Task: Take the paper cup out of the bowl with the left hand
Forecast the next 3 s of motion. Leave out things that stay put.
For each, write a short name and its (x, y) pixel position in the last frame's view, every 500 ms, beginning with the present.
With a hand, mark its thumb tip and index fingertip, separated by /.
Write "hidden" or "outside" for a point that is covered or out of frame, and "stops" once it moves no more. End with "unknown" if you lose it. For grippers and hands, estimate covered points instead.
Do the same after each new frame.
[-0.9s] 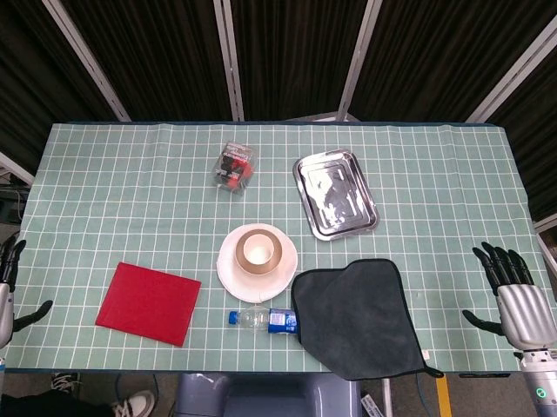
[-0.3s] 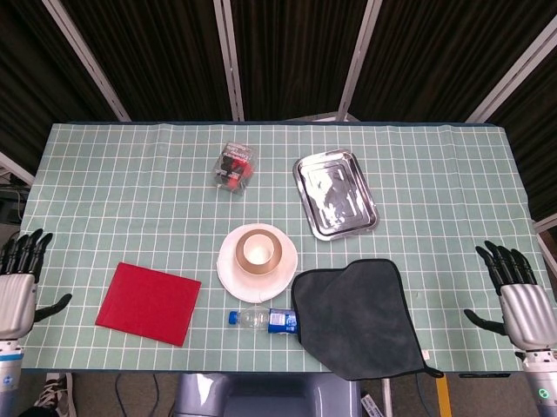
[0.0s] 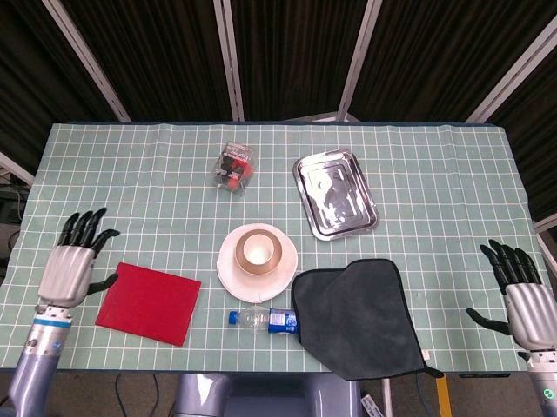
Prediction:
white paper cup: (259, 249) (259, 249) (259, 249) (260, 245) (235, 229) (171, 234) (149, 236)
left robot hand: (116, 276)/(117, 233) (204, 260)/(211, 237) (233, 261)/(242, 242) (246, 261)/(252, 251) (222, 248)/(227, 240) (162, 252)/(166, 244) (143, 252)/(147, 245)
right robot hand: (468, 310)/(481, 246) (476, 308)/(493, 242) (483, 306)/(504, 240) (486, 304)/(509, 238) (485, 305)/(509, 239) (480, 307)/(501, 242) (479, 307)/(500, 242)

